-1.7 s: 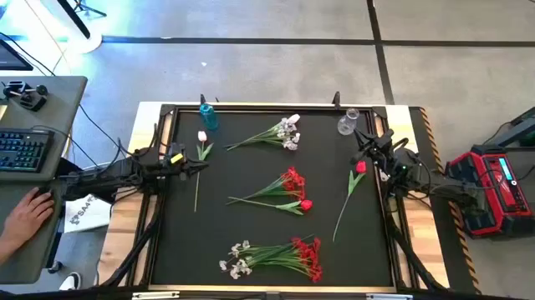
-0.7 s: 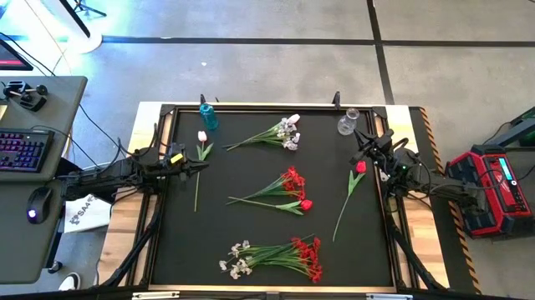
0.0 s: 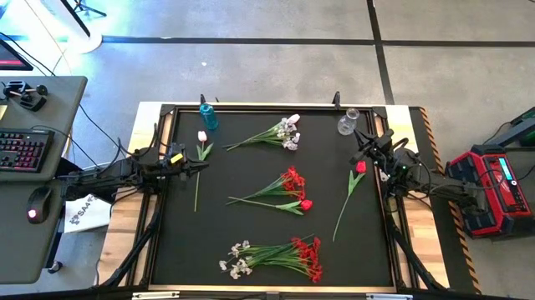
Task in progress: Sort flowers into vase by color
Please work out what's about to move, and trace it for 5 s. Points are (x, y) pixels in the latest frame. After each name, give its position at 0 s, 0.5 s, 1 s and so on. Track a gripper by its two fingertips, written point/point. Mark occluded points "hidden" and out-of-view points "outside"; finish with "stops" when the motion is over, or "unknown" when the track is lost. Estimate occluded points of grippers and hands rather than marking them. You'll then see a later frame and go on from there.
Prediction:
left gripper: (209, 165)/(209, 163) (209, 165)/(209, 163) (209, 165)/(209, 163) (206, 152)/(206, 149) (207, 152)/(206, 149) (215, 150)/(214, 147) (222, 148)/(222, 144) (229, 150)/(228, 147) (233, 154)/(232, 150) (235, 157)/(233, 153) (237, 157)/(235, 153)
right gripper: (354, 161)/(354, 130) (354, 161)/(354, 130) (354, 161)/(354, 130) (355, 160)/(352, 133) (358, 152)/(354, 135) (346, 146)/(347, 129) (334, 139)/(339, 123) (339, 167)/(350, 158) (342, 180)/(353, 176) (345, 183)/(351, 181) (345, 182)/(348, 180)

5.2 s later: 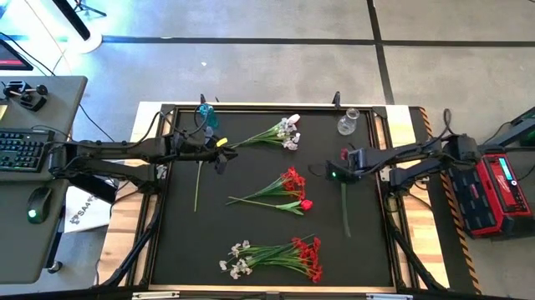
red tulip: (344, 185) (329, 130) (351, 79) (353, 82) (354, 88) (349, 92) stops
left gripper: (238, 155)/(237, 152) (241, 152)/(239, 148) (242, 148)/(241, 145) (242, 145)/(240, 143) (241, 144)/(239, 142) (237, 144)/(236, 142) (237, 144)/(236, 142) (245, 146)/(244, 137) (252, 147)/(253, 131) (256, 146)/(257, 130) (257, 141)/(258, 135)
right gripper: (343, 178)/(346, 177) (326, 133)/(329, 131) (349, 87)/(351, 84) (350, 89)/(353, 86) (352, 95)/(354, 92) (348, 102)/(349, 99) (345, 107)/(347, 103) (343, 110)/(348, 102) (339, 116)/(347, 104) (337, 121)/(344, 108) (336, 122)/(344, 109)

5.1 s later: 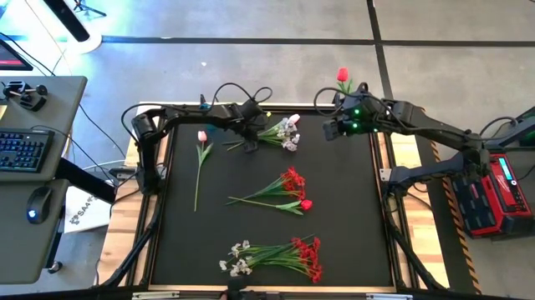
white flower bunch: (271, 137) (270, 137) (277, 119) (295, 93) (301, 105) (303, 111) (329, 101) (362, 86) (366, 79) (363, 81) (360, 85)
left gripper: (257, 140)/(257, 136) (256, 140)/(257, 137) (264, 127)/(265, 125) (280, 112)/(280, 109) (288, 124)/(288, 122) (293, 133)/(293, 128) (287, 136)/(287, 129) (280, 137)/(279, 130) (271, 135)/(271, 127) (265, 139)/(265, 129) (263, 141)/(263, 131)
right gripper: (336, 122)/(344, 109) (333, 127)/(339, 113) (323, 131)/(329, 117) (298, 135)/(309, 122) (293, 129)/(302, 118) (295, 126)/(298, 121) (321, 116)/(323, 112) (353, 103)/(354, 100) (357, 98)/(359, 94) stops

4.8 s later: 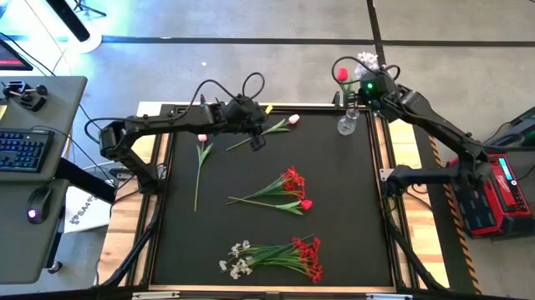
white flower bunch: (361, 83) (357, 89) (356, 93) stops
white flower bunch: (257, 256) (257, 256) (257, 256) (257, 256) (257, 256) (257, 256) (257, 256) (257, 256) (257, 254) (258, 237) (258, 208)
left gripper: (264, 140)/(264, 130) (260, 143)/(261, 133) (260, 156)/(262, 147) (261, 180)/(266, 171) (260, 189)/(265, 181) (257, 196)/(262, 187) (246, 228)/(251, 218) (239, 243)/(245, 235) (237, 248)/(244, 240) (239, 243)/(246, 235) (242, 237)/(251, 228)
right gripper: (355, 99)/(357, 96) (352, 102)/(357, 94) (345, 114)/(352, 102) (330, 146)/(338, 131) (305, 202)/(312, 187) (291, 222)/(297, 207) (279, 239)/(281, 223) (279, 250)/(280, 235) (281, 252)/(280, 243) (280, 239)/(280, 236) (282, 223)/(283, 220)

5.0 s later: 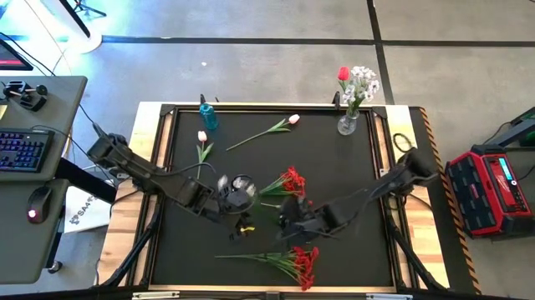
white flower bunch: (258, 208) (277, 164) (276, 163) (274, 158) (268, 142) (275, 130) (301, 124) (297, 125) (297, 124) (301, 118) (330, 108)
left gripper: (242, 237)/(251, 228) (252, 223)/(262, 210) (271, 211)/(273, 198) (285, 200)/(282, 186) (283, 187)/(281, 177) (283, 178)/(282, 171) (286, 172)/(286, 170) (284, 169)/(284, 167) (280, 163)/(281, 159) (277, 156)/(278, 151) (275, 141)/(276, 136)
right gripper: (282, 223)/(283, 220) (291, 197)/(293, 194) (289, 197)/(290, 194) (285, 193)/(287, 190) (279, 175)/(281, 172) (280, 162)/(283, 157) (293, 157)/(299, 148) (286, 153)/(294, 142) (282, 148)/(287, 143) (283, 139)/(285, 136) (312, 128)/(315, 124)

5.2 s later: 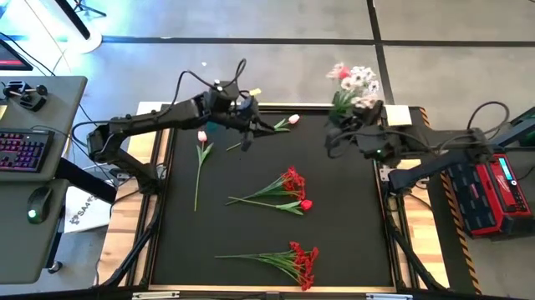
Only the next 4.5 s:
white flower bunch: (346, 103) (375, 105) (372, 108) (359, 106) (373, 100) (375, 97) (359, 99) (349, 97) stops
left gripper: (275, 133)/(275, 128) (274, 115)/(274, 110) (275, 112)/(275, 108) (275, 115)/(275, 111) (274, 117)/(274, 112) (273, 117)/(273, 113) (273, 115)/(273, 111) (269, 118)/(269, 113) (264, 128)/(266, 123) (267, 167)/(270, 163)
right gripper: (331, 123)/(334, 120) (361, 121)/(364, 118) (359, 124)/(362, 122) (352, 124)/(355, 122) (361, 114)/(365, 112) (363, 109)/(366, 106) (354, 111)/(356, 107) (350, 107)/(353, 104) (352, 104)/(361, 88) (336, 122)/(352, 112)

